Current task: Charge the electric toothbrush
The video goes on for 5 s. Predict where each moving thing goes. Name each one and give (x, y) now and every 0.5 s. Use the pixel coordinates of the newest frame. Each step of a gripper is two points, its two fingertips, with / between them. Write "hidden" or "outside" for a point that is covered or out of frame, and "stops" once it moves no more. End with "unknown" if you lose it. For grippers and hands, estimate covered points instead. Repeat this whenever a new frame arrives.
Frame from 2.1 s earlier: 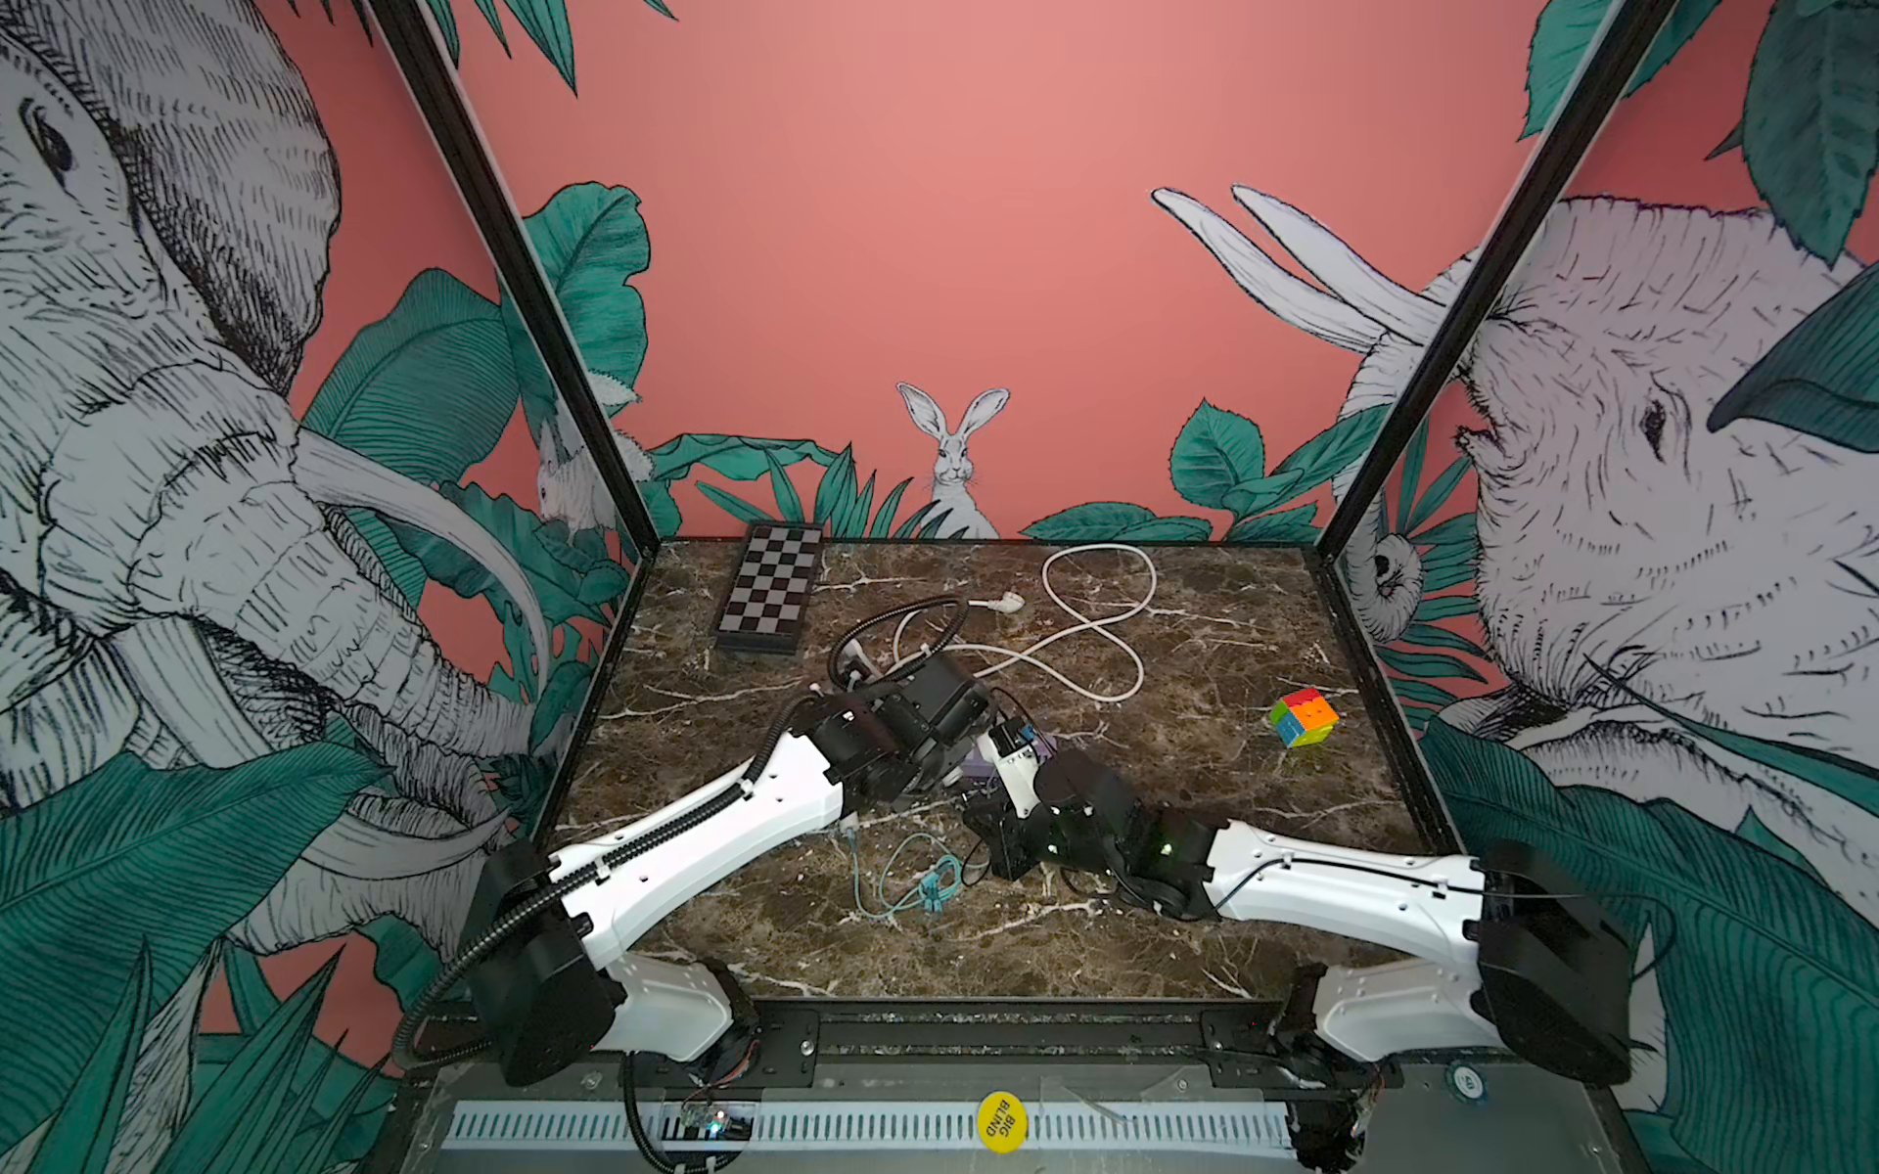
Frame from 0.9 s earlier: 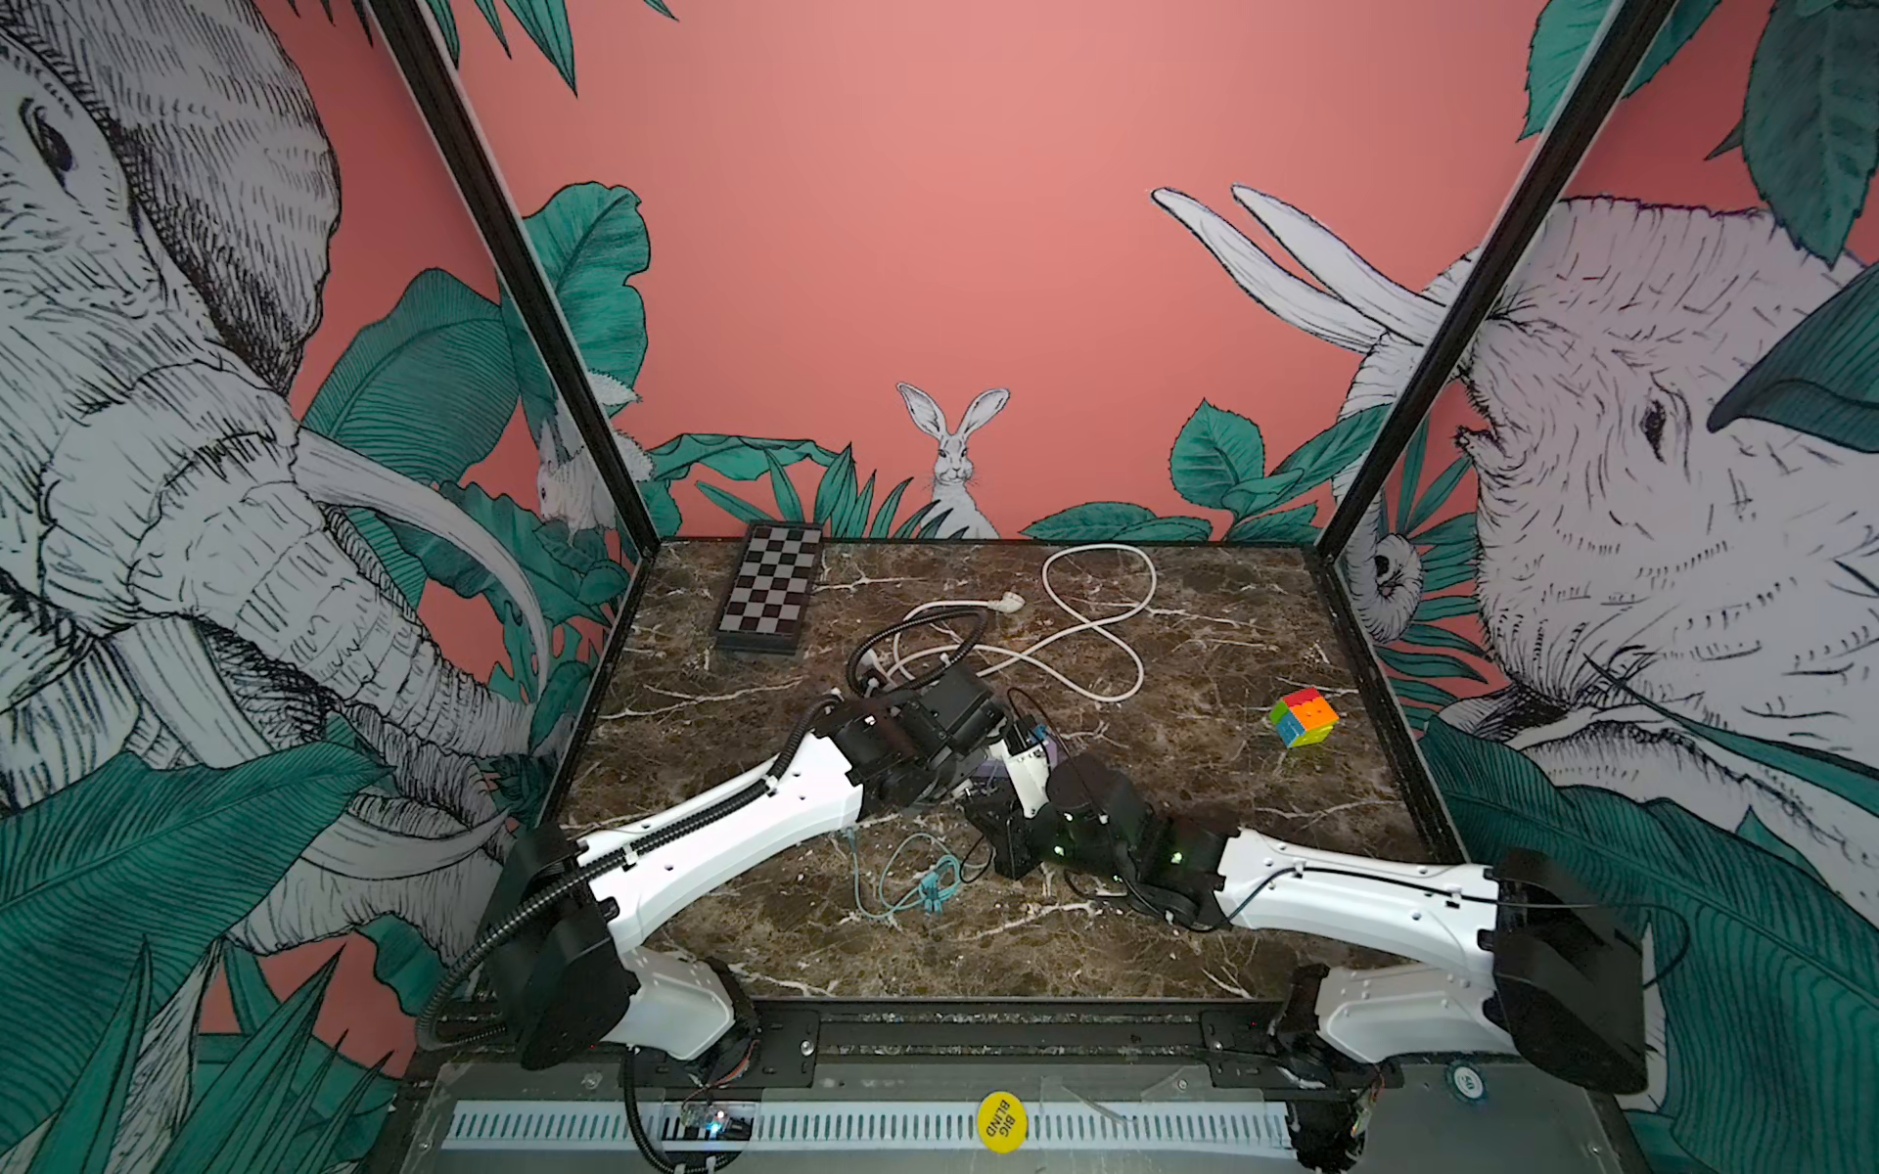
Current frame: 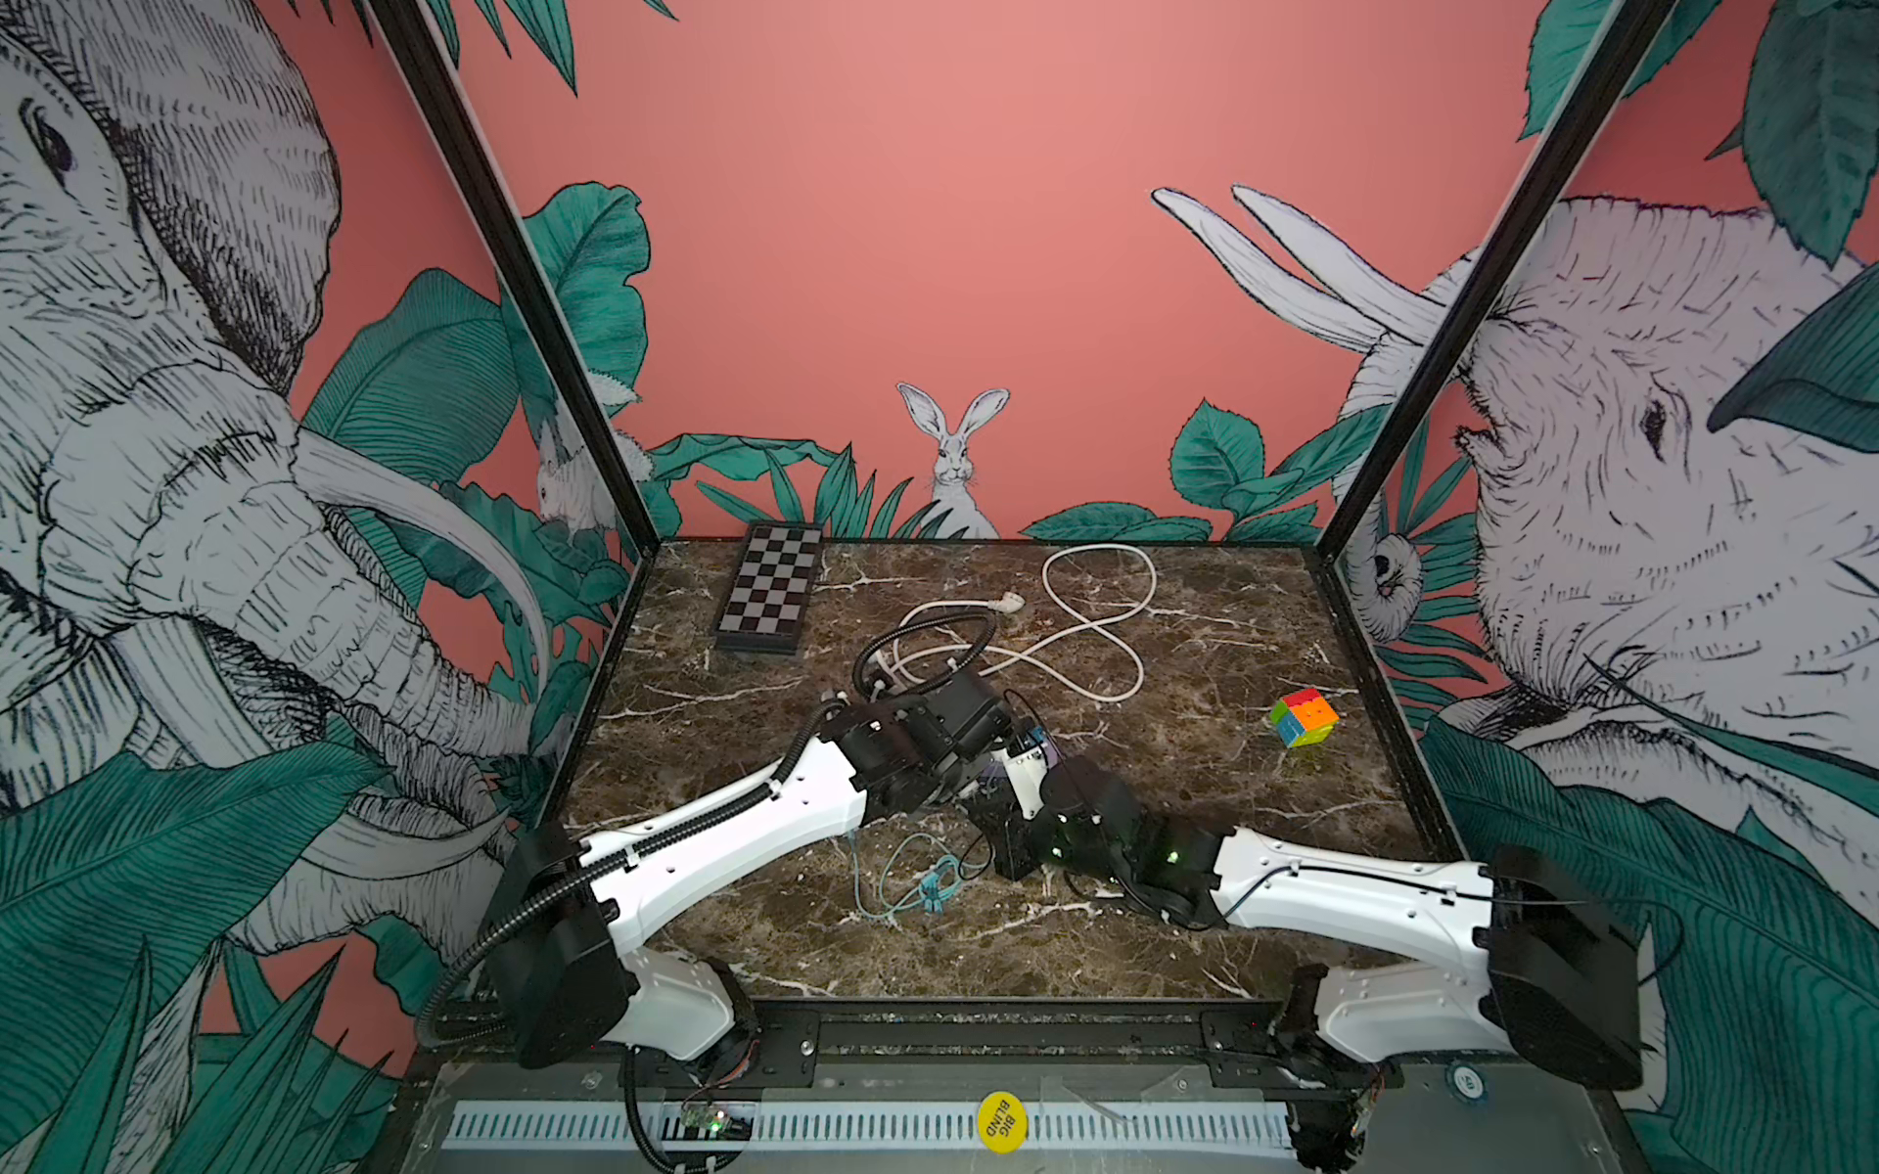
white electric toothbrush: (951, 763) (957, 763) (963, 760) (971, 761) (959, 784) (891, 851) (799, 923) (802, 924) (806, 908) (810, 892) (833, 846)
robot's left gripper: (947, 769)/(962, 757) (955, 768)/(970, 756) (962, 765)/(977, 754) (969, 767)/(985, 756) (975, 766)/(992, 755) (859, 877)/(877, 867) (791, 939)/(809, 928) (786, 950)/(831, 919) (786, 914)/(820, 892) (805, 897)/(820, 889) (818, 850)/(834, 840)
robot's right gripper: (972, 811)/(973, 810) (980, 809)/(981, 808) (988, 806)/(989, 805) (995, 808)/(996, 807) (1004, 805)/(1005, 805) (1036, 831)/(1037, 831) (1024, 847)/(1024, 846) (1013, 844)/(1014, 843) (1007, 845)/(1008, 844) (1006, 847)/(1007, 846) (985, 855)/(986, 855)

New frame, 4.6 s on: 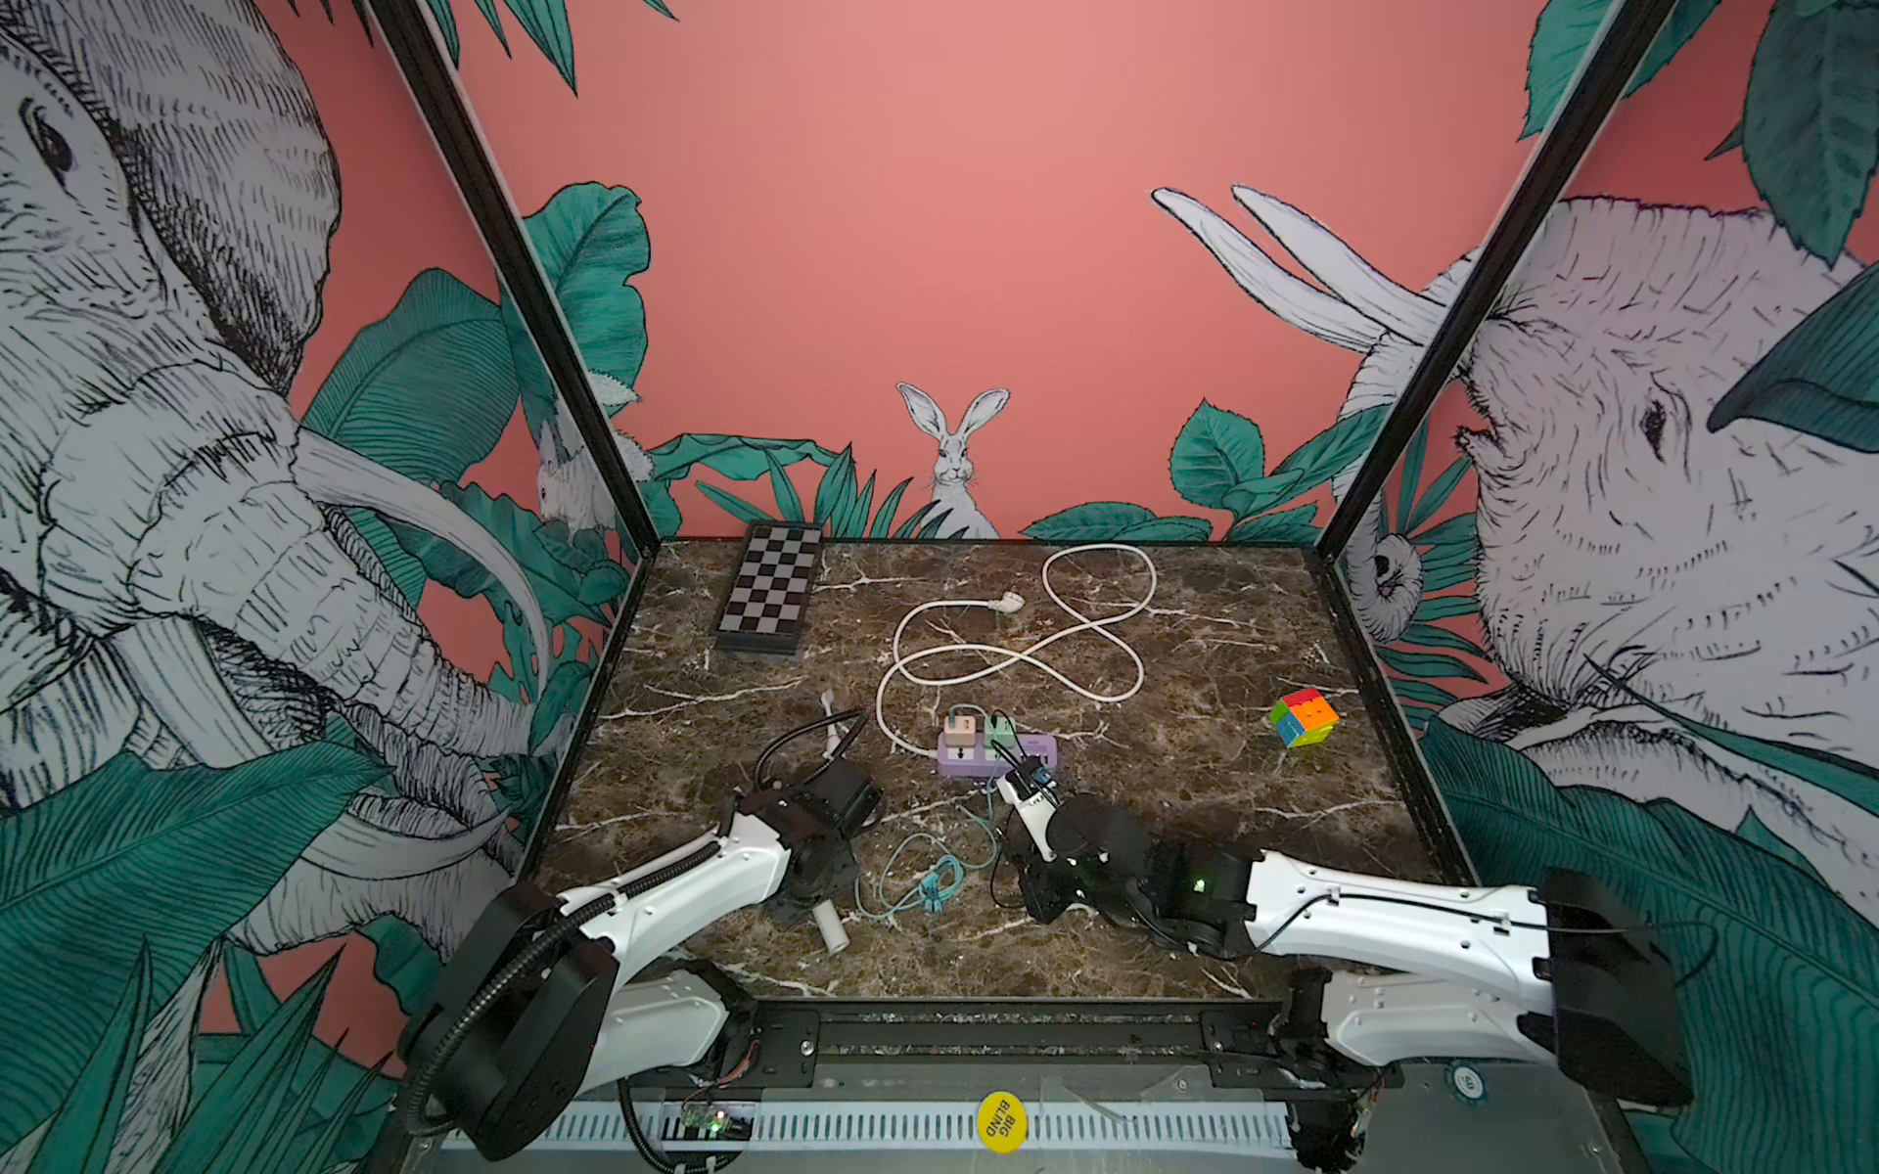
white electric toothbrush: (810, 889) (838, 836) (862, 792) (870, 788) (876, 783) (879, 781) (883, 778) (888, 775) stops
robot's left gripper: (805, 897)/(821, 887) (827, 810)/(843, 799) (862, 796)/(877, 784) (865, 788)/(879, 775) (872, 785)/(886, 772) (875, 786)/(889, 772) (880, 783)/(893, 770) (887, 780)/(899, 766) stops
robot's right gripper: (1005, 848)/(1006, 847) (979, 858)/(980, 857) (944, 850)/(945, 850) (934, 857)/(935, 856) (930, 858)/(931, 857) (934, 853)/(935, 852) (936, 848)/(937, 847) (944, 842)/(945, 841) stops

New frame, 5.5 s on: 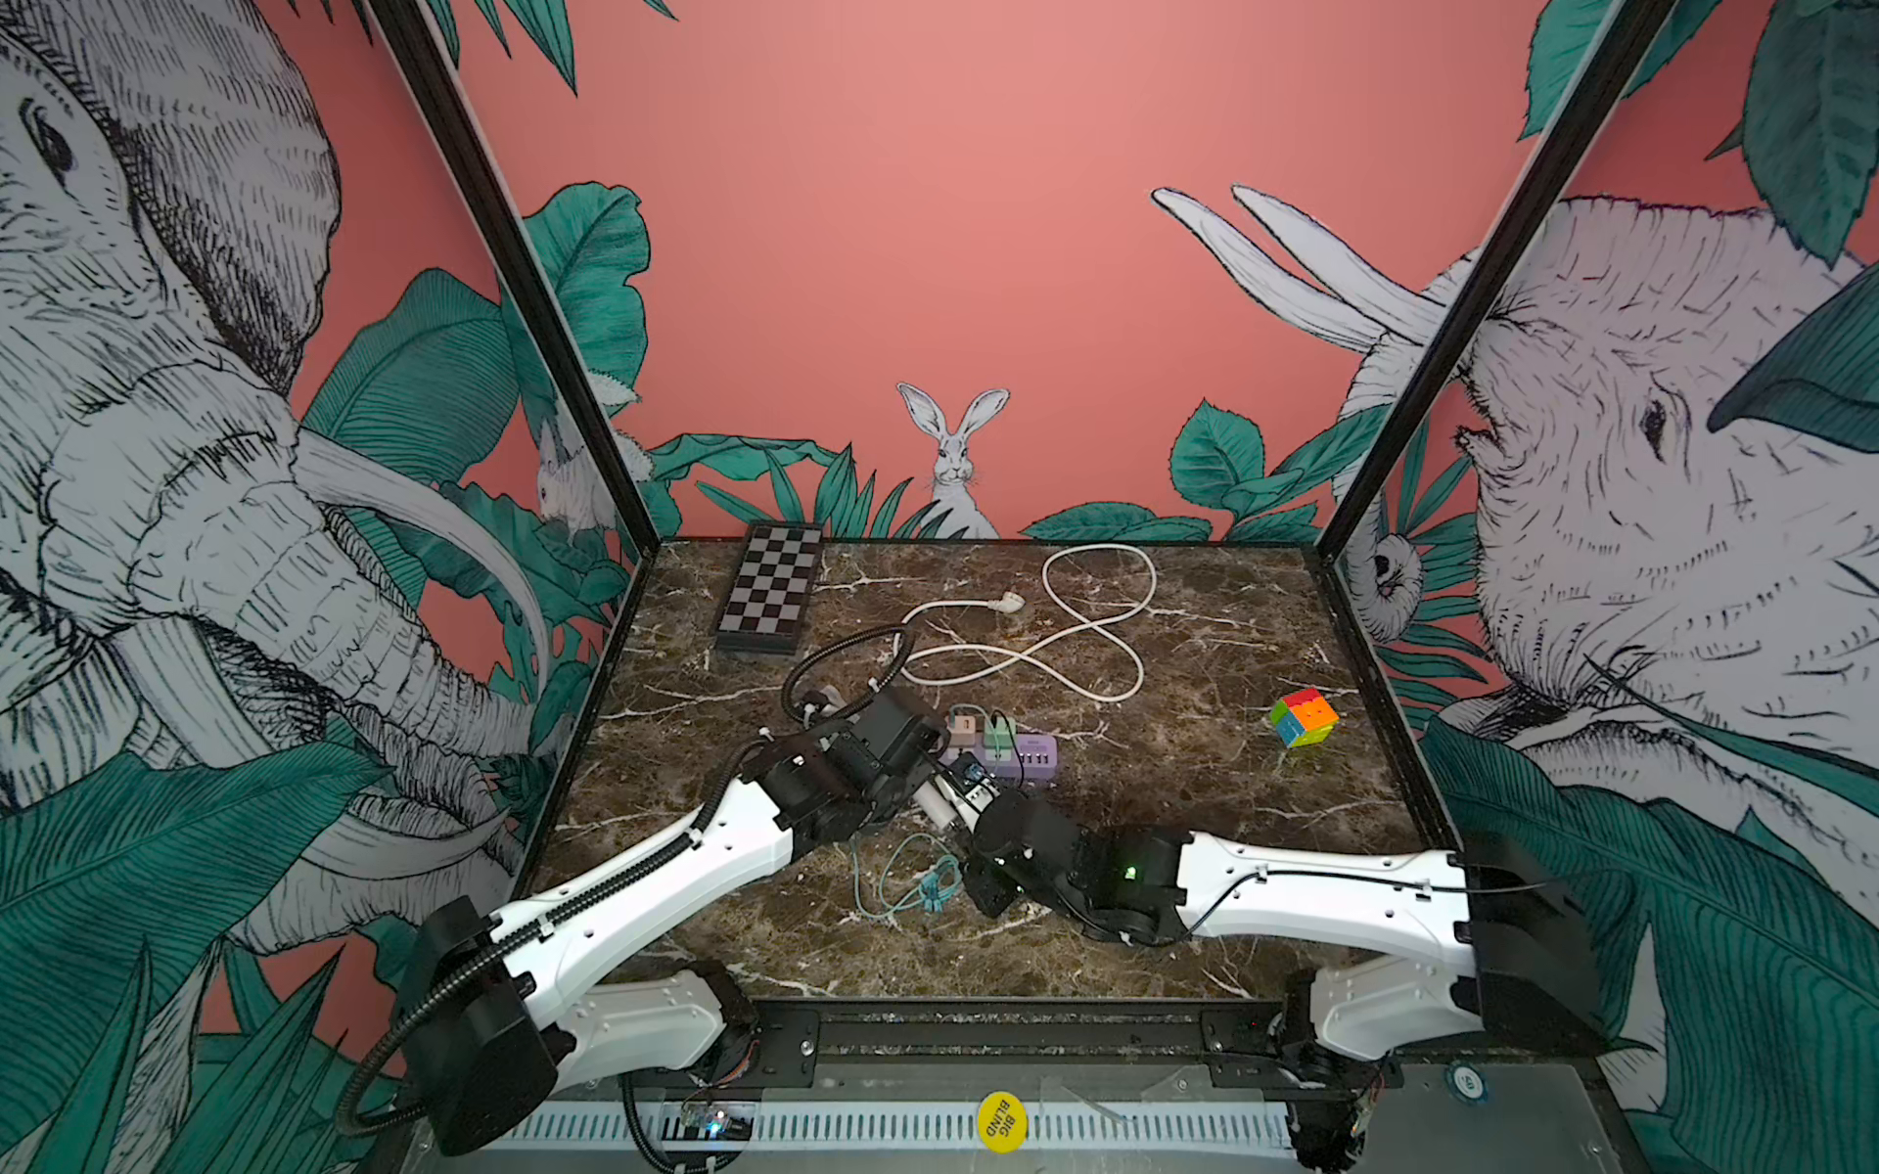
robot's right gripper: (959, 835)/(960, 834) (961, 831)/(962, 830) (969, 829)/(970, 828) (969, 846)/(970, 845) (975, 849)/(976, 848) stops

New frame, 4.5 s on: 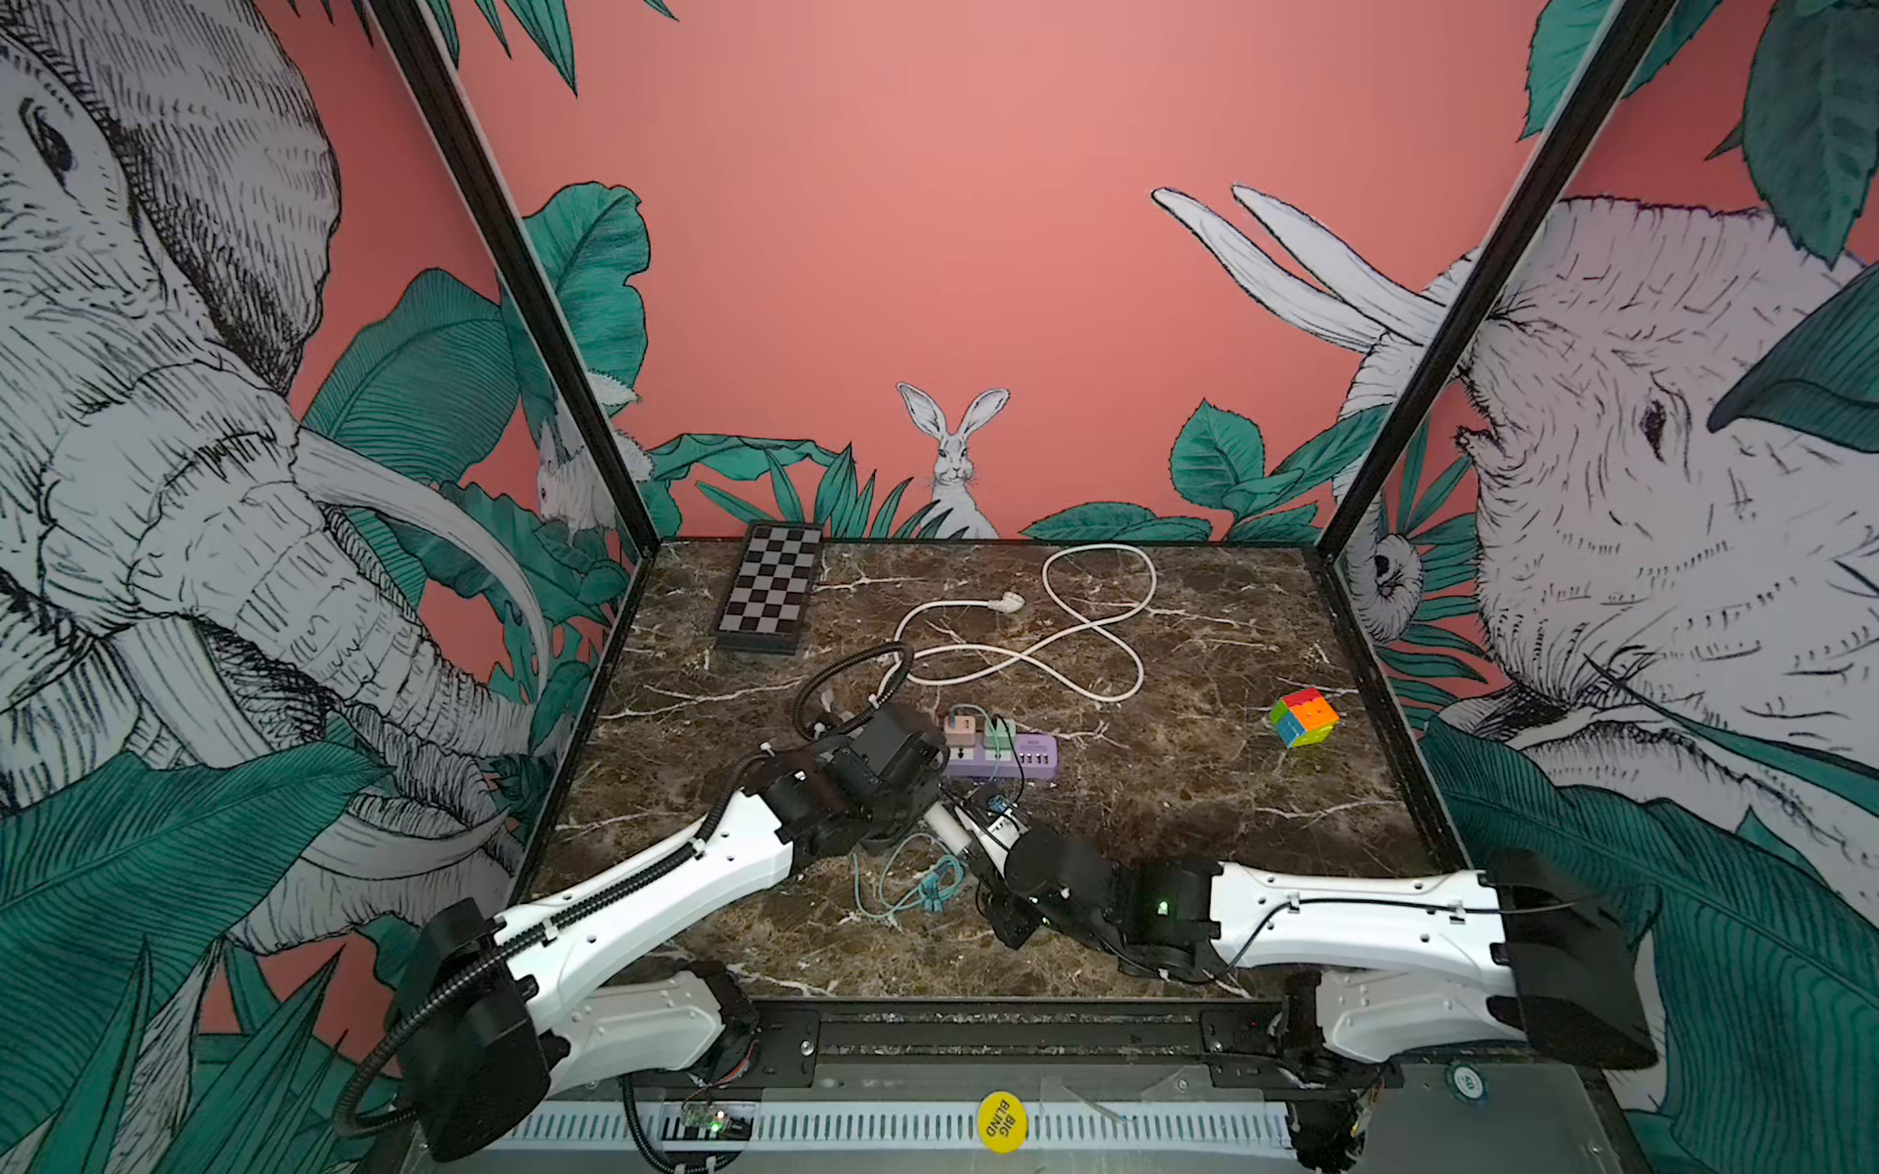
white electric toothbrush: (913, 795) (909, 793) (907, 793) (907, 795) (907, 795) (907, 795) (907, 792) (907, 787) (906, 781) (888, 781) (853, 786)
robot's left gripper: (916, 801)/(928, 787) (913, 801)/(925, 787) (912, 799)/(924, 785) (912, 801)/(924, 787) (912, 801)/(924, 787) (911, 802)/(923, 788) (911, 798)/(923, 784) (915, 795)/(926, 781) (913, 792)/(924, 777) (908, 785)/(919, 770) (879, 790)/(890, 775)
robot's right gripper: (973, 864)/(974, 863) (971, 862)/(972, 861) (970, 861)/(971, 860) (971, 866)/(972, 865) (970, 863)/(971, 863) (970, 866)/(971, 865) (969, 857)/(970, 857) (972, 851)/(973, 850) (969, 845)/(970, 845) (963, 836)/(964, 835) (948, 827)/(972, 804)

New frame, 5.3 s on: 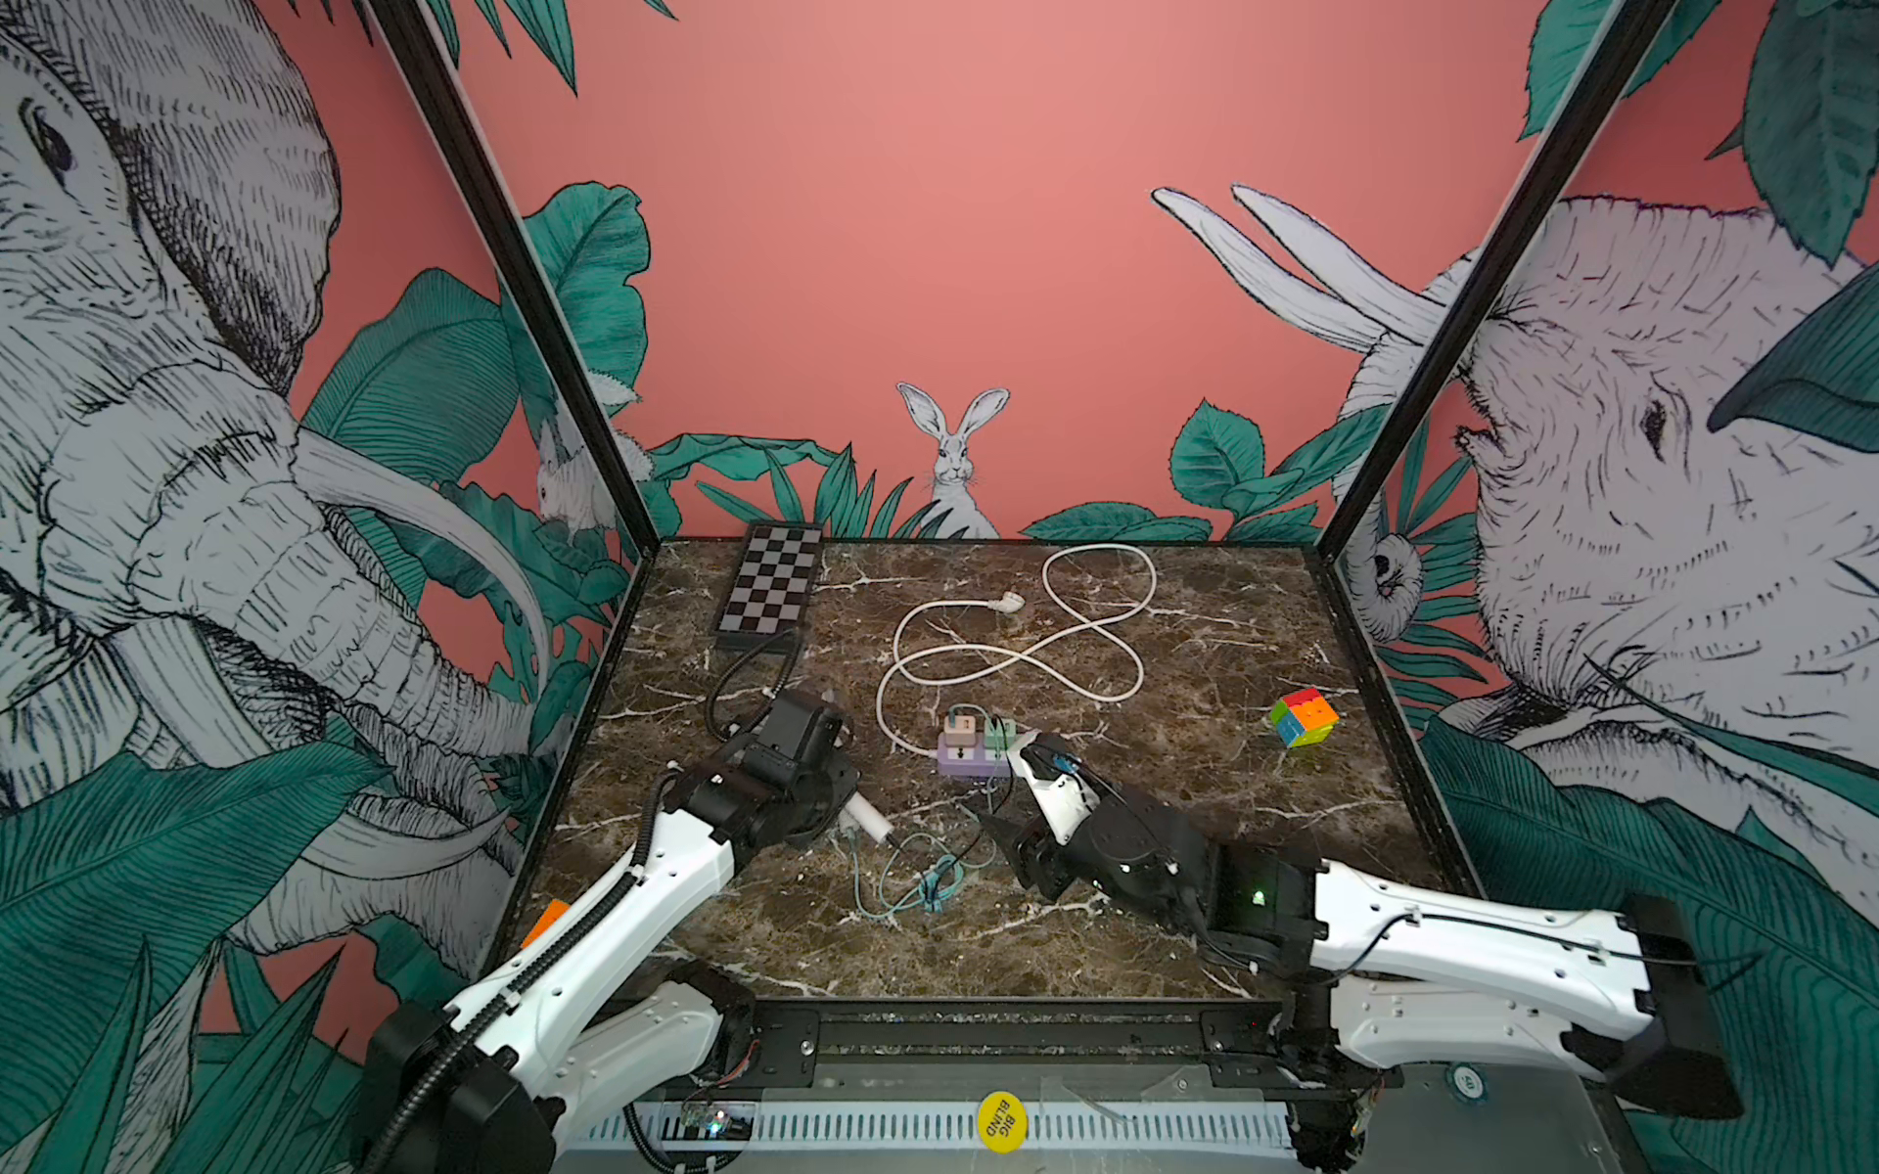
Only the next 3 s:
white electric toothbrush: (834, 790) (822, 808) (805, 837) stops
robot's left gripper: (834, 793)/(846, 779) (791, 835)/(805, 824) (785, 850)/(809, 836) (755, 818)/(824, 780) (680, 747)/(758, 720) (674, 734)/(747, 718) (709, 704)/(781, 701)
robot's right gripper: (981, 815)/(1023, 775) (989, 836)/(1043, 778) (982, 849)/(1039, 784) (1087, 760)/(1166, 719) (1262, 700)/(1350, 708) (1227, 716)/(1300, 719) (1229, 702)/(1301, 710)

